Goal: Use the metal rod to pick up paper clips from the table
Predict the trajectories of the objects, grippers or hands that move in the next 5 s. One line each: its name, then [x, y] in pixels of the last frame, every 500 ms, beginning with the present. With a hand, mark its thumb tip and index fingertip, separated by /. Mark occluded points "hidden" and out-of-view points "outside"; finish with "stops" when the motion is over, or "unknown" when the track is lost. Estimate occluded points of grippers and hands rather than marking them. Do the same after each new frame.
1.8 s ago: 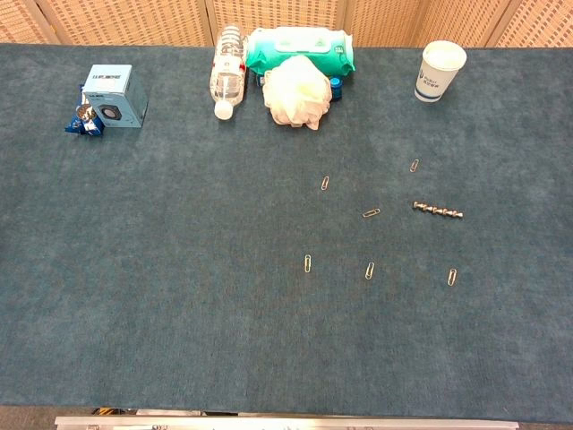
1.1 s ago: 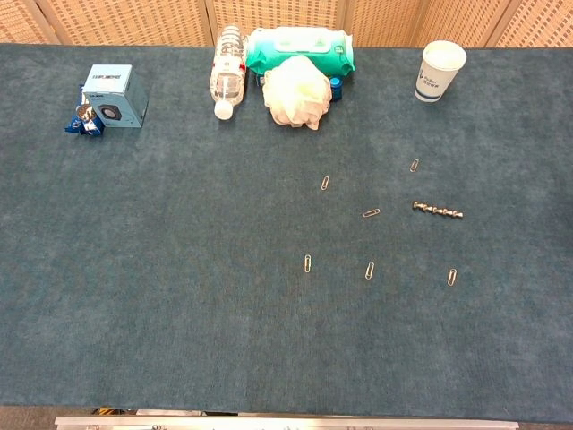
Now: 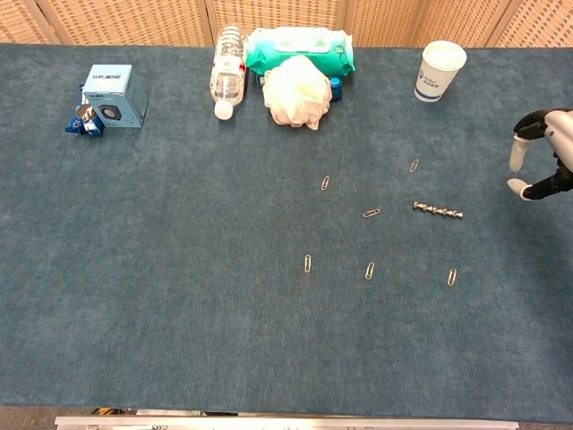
silver five-fingered robot hand: [509, 182]/[515, 171] [486, 201]/[487, 176] [476, 215]/[476, 192] [465, 217]/[465, 197] [457, 217]/[456, 201] [456, 216]/[457, 199] [455, 219]/[454, 202] [454, 219]/[453, 204] [452, 220]/[452, 207] stops

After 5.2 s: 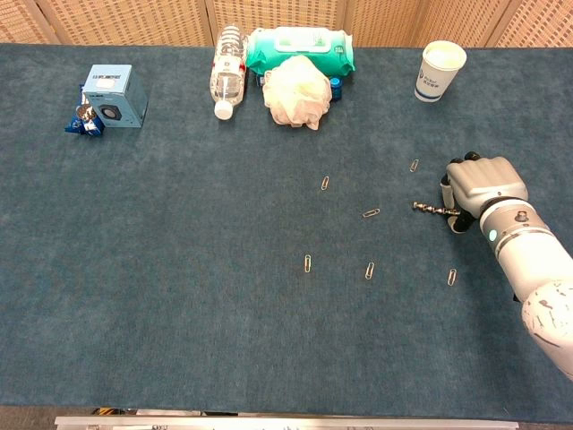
beaded metal rod: [437, 209] [436, 207] [439, 204] [445, 197] [445, 175] [447, 163] [439, 162] [415, 159] [385, 172] [383, 192] [391, 206]
metal paper clip: [414, 166] [414, 166] [414, 166] [414, 166] [414, 166] [414, 166] [415, 164] [393, 163] [361, 177] [361, 197] [367, 211]
silver five-fingered robot hand: [449, 219]/[449, 209] [449, 215]/[449, 208] [453, 209]/[453, 201] [459, 199]/[459, 192] [457, 176]/[457, 168] [460, 164]/[459, 157] [452, 160]/[450, 153] [430, 158]/[428, 151] [399, 171]/[397, 163] [399, 190]/[395, 182] [406, 203]/[402, 196]

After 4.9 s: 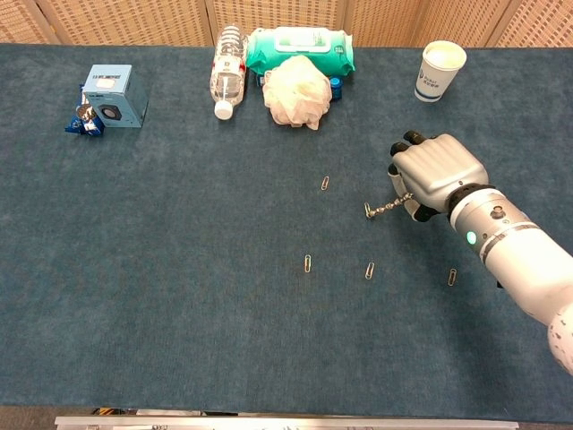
beaded metal rod: [390, 205] [391, 209] [397, 228] [397, 244] [392, 249] [396, 238] [429, 214] [457, 203] [471, 217] stops
metal paper clip: [367, 210] [365, 215] [371, 236] [370, 252] [367, 257] [370, 247] [401, 220] [430, 208] [444, 208] stops
metal paper clip: [373, 213] [372, 218] [378, 239] [377, 255] [374, 260] [377, 250] [408, 224] [436, 212] [445, 211] stops
metal paper clip: [370, 271] [370, 271] [370, 271] [370, 271] [370, 270] [374, 260] [404, 233] [432, 220] [439, 216] stops
silver five-fingered robot hand: [406, 202]/[402, 195] [406, 206]/[401, 199] [414, 225]/[408, 218] [411, 240]/[406, 233] [407, 244]/[402, 238] [411, 235]/[405, 228] [444, 212]/[439, 205] [472, 202]/[468, 195] [486, 211]/[478, 188] [518, 190]/[515, 152] outside

